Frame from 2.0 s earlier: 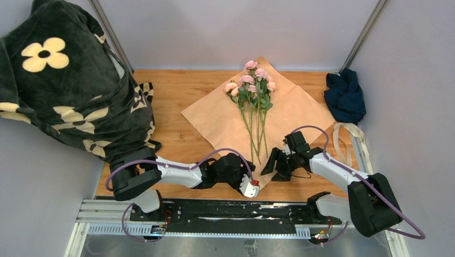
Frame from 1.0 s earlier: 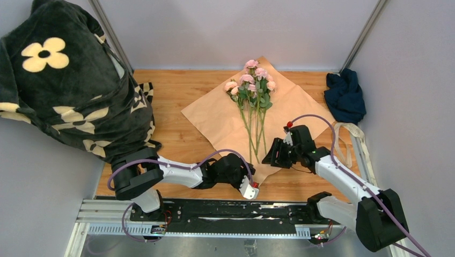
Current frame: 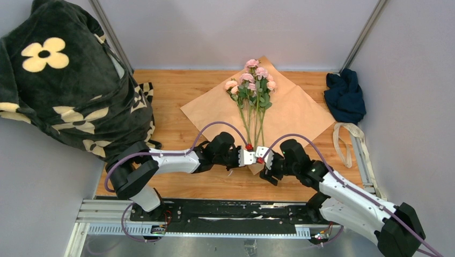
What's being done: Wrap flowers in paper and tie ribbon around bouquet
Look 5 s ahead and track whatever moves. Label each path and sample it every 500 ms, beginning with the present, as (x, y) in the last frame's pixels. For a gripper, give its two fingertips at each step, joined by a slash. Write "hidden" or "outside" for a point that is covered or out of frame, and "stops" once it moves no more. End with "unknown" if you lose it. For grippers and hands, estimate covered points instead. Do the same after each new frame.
robot's left gripper: (246, 163)/(246, 163) (242, 164)/(242, 164) (239, 163)/(239, 163) (237, 153)/(240, 172) (235, 155)/(235, 176) (236, 157)/(236, 160) (242, 167)/(242, 167) (241, 165)/(241, 165) (242, 161)/(242, 161) (242, 161)/(242, 161) (236, 148)/(241, 165)
robot's right gripper: (261, 177)/(264, 162) (264, 173)/(267, 158) (262, 168)/(264, 161) (263, 158)/(263, 158) (263, 158)/(263, 158) (263, 156)/(263, 156) (253, 141)/(260, 129) (256, 149)/(264, 142) (255, 155)/(260, 149) (253, 160)/(259, 153) (256, 155)/(256, 155)

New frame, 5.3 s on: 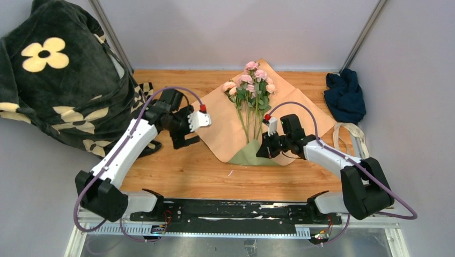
robot's left gripper: (186, 125)/(189, 145) (217, 146)/(217, 166) (230, 150)/(231, 160) (229, 165)/(229, 165) (224, 152)/(227, 167) (232, 145)/(237, 156) (237, 149)/(237, 149) (236, 146)/(236, 146) (234, 144)/(234, 144) (232, 143)/(232, 143) (224, 137)/(231, 143)
robot's right gripper: (257, 154)/(257, 154) (256, 149)/(256, 149) (255, 148)/(255, 148) (249, 157)/(249, 157) (250, 156)/(250, 156) (252, 148)/(252, 148) (253, 145)/(255, 145) (250, 145)/(250, 145) (269, 154)/(269, 154) (255, 141)/(255, 141) (255, 151)/(255, 151)

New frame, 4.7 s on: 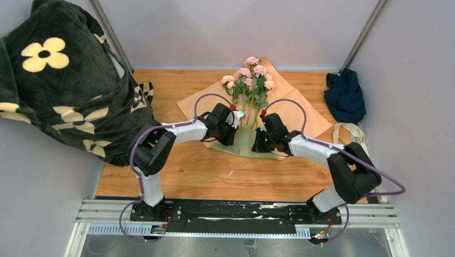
robot's left gripper: (232, 143)/(232, 143) (230, 132)/(236, 138) (230, 146)/(230, 146) (208, 148)/(209, 148) (223, 143)/(223, 144) (208, 148)/(209, 149) (227, 143)/(229, 145) stops
robot's right gripper: (253, 149)/(253, 149) (254, 151)/(254, 151) (253, 151)/(253, 151) (253, 151)/(253, 151) (253, 151)/(253, 151) (253, 151)/(253, 151) (254, 151)/(254, 151) (271, 161)/(271, 161) (275, 156)/(285, 164) (258, 153)/(263, 161) (263, 155)/(264, 157)

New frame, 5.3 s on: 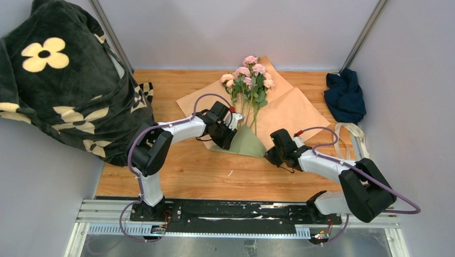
bunch of pink flowers: (248, 93) (248, 93) (248, 92) (248, 93) (247, 94) (247, 94) (247, 95) (244, 95) (239, 94) stops
peach and green wrapping paper: (253, 113) (250, 111) (246, 109) (241, 109) (234, 109) (234, 109) (233, 109) (230, 111) stops
robot's left gripper: (227, 146)/(230, 148) (244, 146)/(247, 149) (244, 141)/(248, 144) (242, 140)/(246, 142) (220, 119)/(229, 119) (222, 120)/(233, 118) (230, 120)/(230, 120) (226, 126)/(226, 126) stops
robot's right gripper: (266, 156)/(266, 156) (274, 156)/(274, 156) (262, 141)/(262, 141) (244, 143)/(244, 143) (237, 151)/(237, 151) (236, 151)/(236, 151) (236, 155)/(240, 151) (229, 141)/(229, 141) (261, 144)/(261, 144) (244, 117)/(244, 117) (275, 106)/(275, 106)

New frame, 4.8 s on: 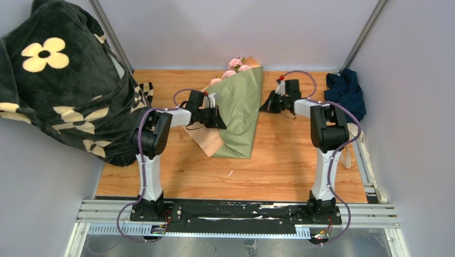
peach and green wrapping paper: (227, 111) (227, 111) (225, 112) (225, 112) (223, 112) (223, 112) (223, 112) (225, 112) (230, 113) (241, 116) (241, 117)
robot's left gripper: (225, 128)/(225, 128) (225, 128)/(225, 128) (224, 129)/(224, 129) (223, 130)/(223, 130) (222, 130)/(222, 130) (195, 118)/(210, 117) (167, 121)/(183, 117) (184, 116)/(184, 116) (221, 106)/(221, 106) (248, 112)/(248, 112) (246, 118)/(246, 118)
robot's right gripper: (260, 110)/(260, 110) (237, 126)/(237, 126) (247, 141)/(247, 141) (237, 162)/(237, 162) (227, 143)/(227, 143) (226, 149)/(226, 149) (226, 149)/(226, 149) (226, 149)/(226, 149) (226, 149)/(226, 149) (230, 154)/(230, 154) (252, 148)/(254, 148)

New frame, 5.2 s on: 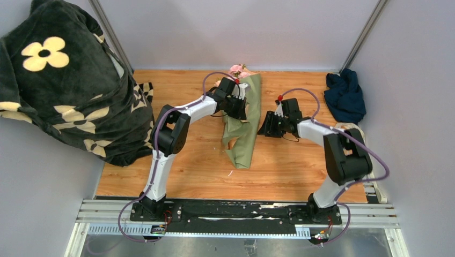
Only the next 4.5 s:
bunch of pink flowers: (239, 101) (243, 101) (249, 102) (249, 102) (249, 102) (248, 103) (246, 106) (246, 109) stops
peach and green wrapping paper: (241, 118) (243, 119) (246, 120) (246, 120) (247, 121) (246, 122) (246, 125) (247, 128) stops
robot's left gripper: (246, 119)/(246, 119) (261, 115)/(261, 115) (258, 120)/(258, 120) (258, 119)/(258, 119) (250, 109)/(254, 115) (238, 149)/(238, 150) (246, 160)/(246, 168) (247, 177)/(242, 191) (254, 163)/(253, 171) (254, 167)/(252, 176)
robot's right gripper: (258, 133)/(264, 135) (248, 131)/(248, 131) (259, 133)/(269, 136) (255, 129)/(257, 130) (256, 131)/(256, 131) (256, 127)/(256, 127) (258, 128)/(258, 128) (261, 133)/(261, 133) (262, 135)/(262, 135) (262, 122)/(270, 122)

